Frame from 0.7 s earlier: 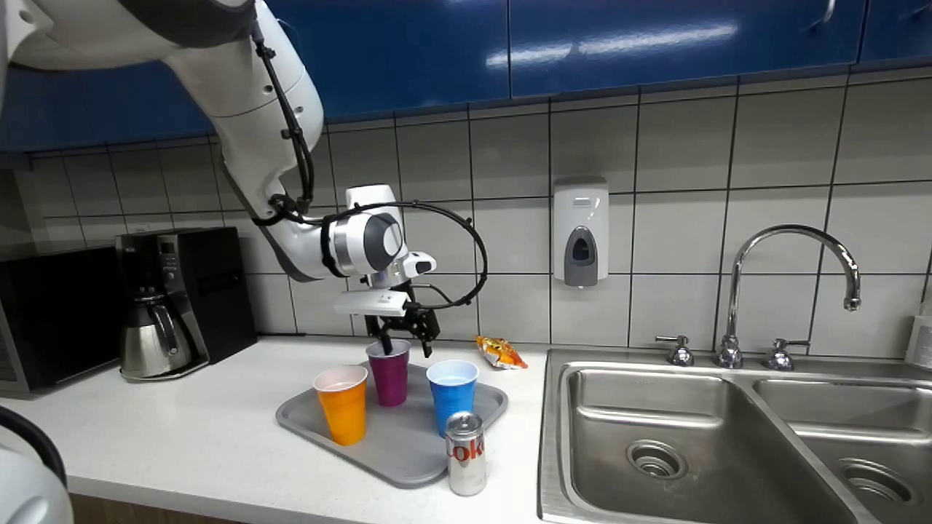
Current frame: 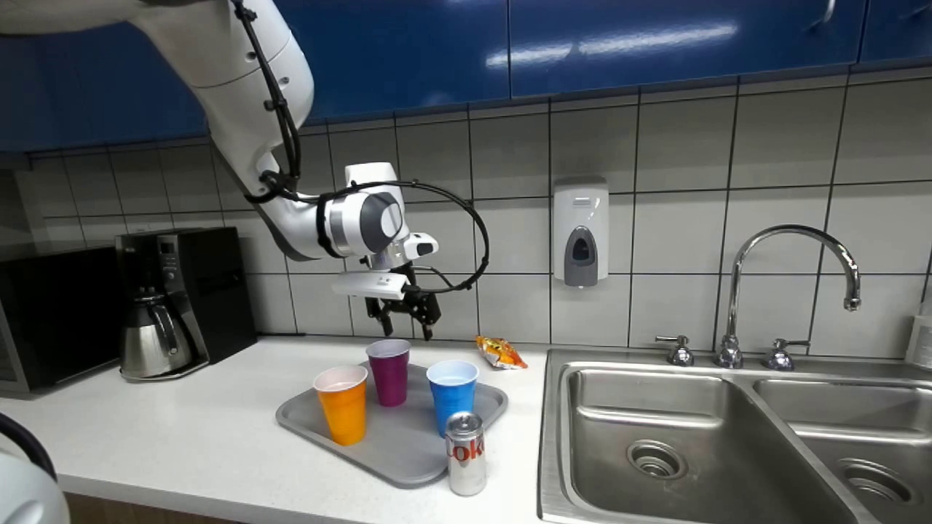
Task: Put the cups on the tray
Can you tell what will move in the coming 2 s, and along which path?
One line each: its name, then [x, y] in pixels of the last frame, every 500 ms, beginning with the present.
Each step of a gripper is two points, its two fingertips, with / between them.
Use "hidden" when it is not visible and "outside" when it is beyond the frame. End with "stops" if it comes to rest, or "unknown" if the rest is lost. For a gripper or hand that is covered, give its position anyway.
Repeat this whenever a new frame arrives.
gripper: [428, 338]/[391, 335] [428, 331]/[389, 328] [422, 335]/[378, 335] [416, 342]/[367, 343] [412, 345]/[360, 346]

